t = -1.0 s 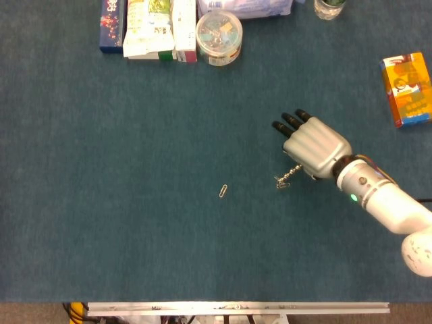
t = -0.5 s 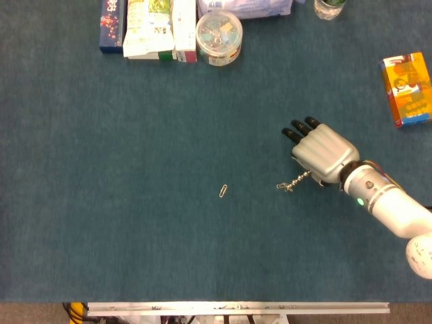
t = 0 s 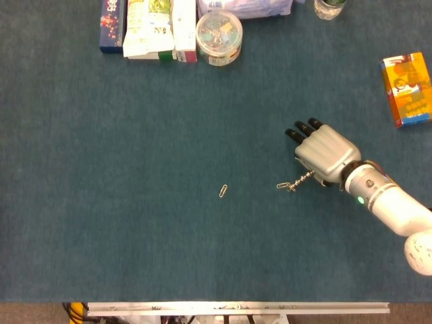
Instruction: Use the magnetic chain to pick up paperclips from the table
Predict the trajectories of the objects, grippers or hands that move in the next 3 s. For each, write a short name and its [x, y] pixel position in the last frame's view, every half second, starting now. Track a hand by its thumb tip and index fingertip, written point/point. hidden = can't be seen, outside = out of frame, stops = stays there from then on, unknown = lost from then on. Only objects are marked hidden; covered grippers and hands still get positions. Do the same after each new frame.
silver magnetic bead chain: [305, 177] [302, 171] [302, 154] [317, 128] [335, 114] [340, 114] [340, 114]
metal paperclip: [283, 185] [281, 179] [285, 162] [298, 134] [305, 120] [302, 130] [302, 130]
metal paperclip: [291, 188] [288, 181] [288, 163] [302, 135] [318, 120] [323, 121] [323, 121]
silver five-fingered robot hand: [317, 172]/[306, 162] [314, 166]/[303, 156] [315, 150]/[305, 138] [331, 126]/[319, 108] [350, 120]/[330, 77] [360, 122]/[338, 65] outside

